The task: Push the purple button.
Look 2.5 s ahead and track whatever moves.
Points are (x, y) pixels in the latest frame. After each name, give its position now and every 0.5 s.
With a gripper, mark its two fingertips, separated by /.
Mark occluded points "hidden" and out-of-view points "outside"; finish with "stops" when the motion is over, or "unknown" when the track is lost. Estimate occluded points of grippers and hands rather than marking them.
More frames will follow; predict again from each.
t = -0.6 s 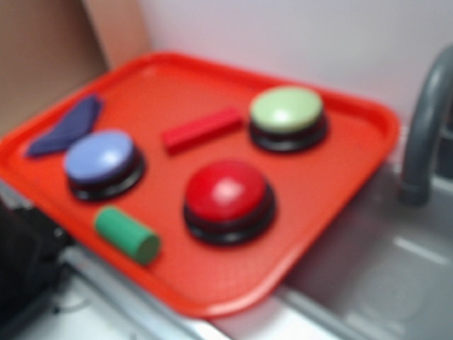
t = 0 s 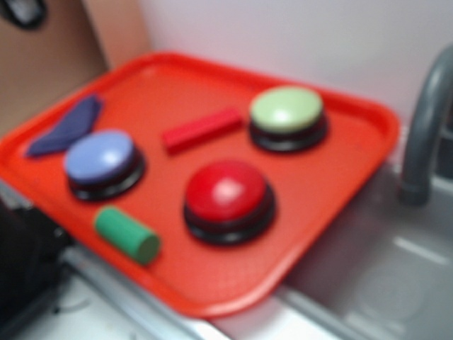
black robot gripper: (30, 27)/(33, 23) (83, 144)/(87, 138) (130, 172)/(127, 166) (99, 127)/(102, 122) (81, 94)/(86, 90) (76, 75)/(80, 71)

